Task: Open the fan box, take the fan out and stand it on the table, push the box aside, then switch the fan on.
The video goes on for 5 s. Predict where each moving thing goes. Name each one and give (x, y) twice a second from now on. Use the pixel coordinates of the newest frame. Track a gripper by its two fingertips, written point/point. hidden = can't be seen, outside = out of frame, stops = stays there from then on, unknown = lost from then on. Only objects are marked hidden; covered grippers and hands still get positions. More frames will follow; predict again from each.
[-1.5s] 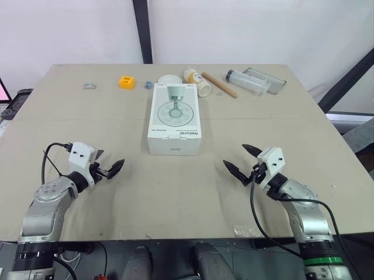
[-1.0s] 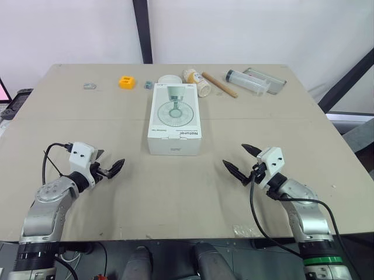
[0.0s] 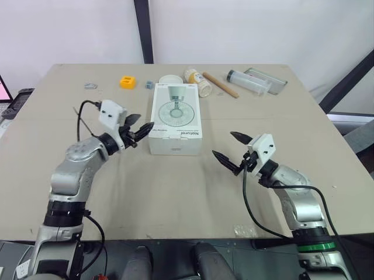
left gripper: (141, 115)/(154, 123) (150, 119)/(159, 124) (160, 123)/(163, 125) (165, 124)/(166, 125) stops
right gripper: (230, 132)/(212, 150) (212, 128)/(196, 149) (193, 123)/(181, 147) (184, 115)/(173, 140) (185, 111)/(173, 136) (186, 110)/(174, 135) (186, 112)/(175, 138) (186, 114)/(175, 140) (187, 108)/(175, 134) (194, 97)/(180, 123) (191, 126)/(181, 150)

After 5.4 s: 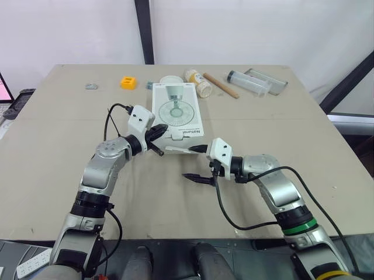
left gripper: (167, 125)/(168, 126) (167, 125)/(168, 126) (166, 125)/(166, 126) (165, 125)/(166, 126) (164, 125)/(164, 126) (165, 125)/(166, 127) (166, 126)/(166, 127) (154, 114)/(155, 116) (148, 100)/(149, 101) (154, 106)/(155, 108) (163, 118)/(164, 120)
right gripper: (188, 149)/(182, 174) (188, 169)/(182, 195) (202, 150)/(192, 171) (202, 143)/(188, 159) (197, 145)/(184, 161) (196, 151)/(182, 168) (192, 152)/(179, 169) (191, 147)/(178, 166) (192, 130)/(188, 138) (191, 125)/(189, 129) (190, 124)/(189, 126)

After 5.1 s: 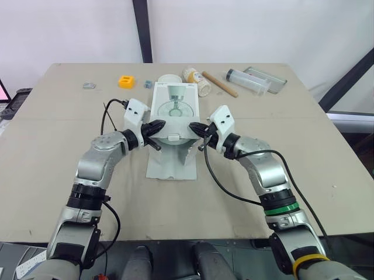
left gripper: (165, 121)/(165, 122) (166, 121)/(167, 123) (167, 121)/(167, 123) (167, 122)/(168, 123) (167, 122)/(168, 123) (168, 123)/(169, 124) (169, 123)/(170, 124) (170, 123)/(171, 124) (170, 123)/(171, 125) (170, 124)/(171, 125) (173, 124)/(175, 125)
right gripper: (190, 124)/(189, 125) (174, 146)/(172, 148) (185, 155)/(185, 156) (203, 150)/(202, 152) (205, 144)/(204, 145) (202, 139)/(201, 141) (201, 137)/(201, 139) (201, 134)/(201, 137) (198, 132)/(197, 134) (186, 128)/(185, 130) (185, 128)/(184, 129)

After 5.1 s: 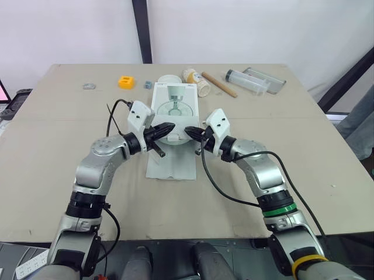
left gripper: (174, 124)/(175, 125) (176, 148)/(176, 149) (159, 142)/(159, 144) (142, 137)/(142, 139) (141, 134)/(142, 136) (146, 135)/(146, 136) (146, 133)/(147, 135) (146, 127)/(147, 129) (152, 129)/(154, 131) (164, 144)/(165, 145) (169, 148)/(170, 150)

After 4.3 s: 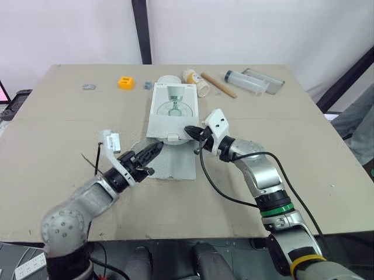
mint green desk fan: (175, 123) (175, 123) (175, 123) (175, 123) (175, 123) (175, 123) (175, 123) (175, 123) (175, 123) (175, 123) (172, 135)
left gripper: (162, 142)/(163, 143) (167, 146)/(168, 148) (173, 151)/(173, 152) (176, 153)/(176, 154) (176, 147)/(176, 148) (176, 143)/(177, 145) (177, 141)/(178, 143) (177, 138)/(177, 142) (174, 135)/(173, 141) (175, 136)/(175, 141) (169, 153)/(168, 157)

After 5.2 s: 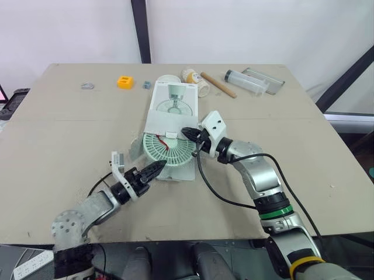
mint green desk fan: (171, 139) (170, 144) (170, 149) (169, 148) (170, 149) (170, 153) (171, 161) (171, 165) stops
left gripper: (167, 160)/(165, 163) (167, 168)/(165, 171) (167, 176)/(165, 179) (158, 163)/(151, 176) (157, 161)/(151, 175) (158, 168)/(152, 182) (159, 179)/(153, 191) (150, 173)/(147, 190) (135, 158)/(137, 180) (120, 143)/(127, 171) (128, 148)/(133, 174)
right gripper: (182, 128)/(181, 131) (182, 128)/(181, 131) (181, 128)/(180, 131) (181, 128)/(179, 130) (181, 128)/(179, 130) (181, 127)/(178, 131) (182, 127)/(177, 134) (187, 128)/(180, 140) (195, 131)/(187, 149) (203, 133)/(194, 159) (207, 137)/(199, 164)

